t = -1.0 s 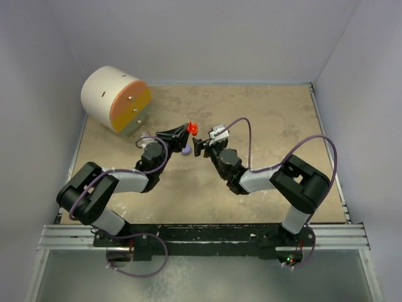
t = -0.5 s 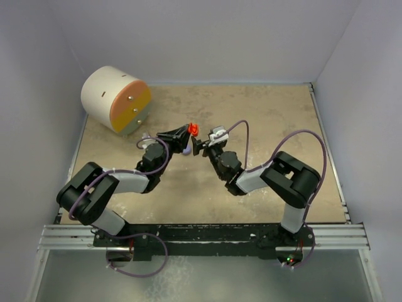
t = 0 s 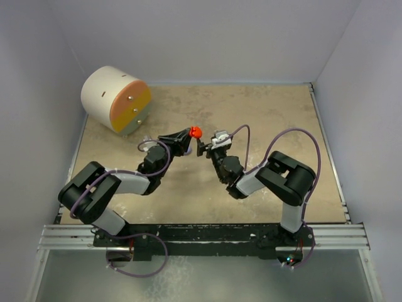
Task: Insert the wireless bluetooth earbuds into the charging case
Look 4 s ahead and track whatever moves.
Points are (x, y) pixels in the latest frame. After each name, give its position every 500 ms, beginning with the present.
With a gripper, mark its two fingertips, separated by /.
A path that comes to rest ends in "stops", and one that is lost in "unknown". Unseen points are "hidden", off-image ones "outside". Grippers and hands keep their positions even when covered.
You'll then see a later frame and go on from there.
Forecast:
orange charging case: (196, 132) (200, 137) (210, 144) (213, 148) (215, 151) stops
robot's left gripper: (191, 132)/(190, 129) (193, 137)/(193, 134) (205, 143)/(207, 140) (214, 145)/(216, 142) (211, 148)/(214, 146) (205, 150)/(212, 146) (172, 137)/(183, 131) (131, 160)/(144, 151) (121, 161)/(133, 151)
robot's right gripper: (198, 136)/(216, 130) (206, 134)/(228, 132) (223, 123)/(244, 125) (227, 127)/(248, 129) (227, 128)/(248, 129) (226, 129)/(247, 130) (225, 133)/(246, 134) (234, 135)/(254, 140) (250, 132)/(268, 138)

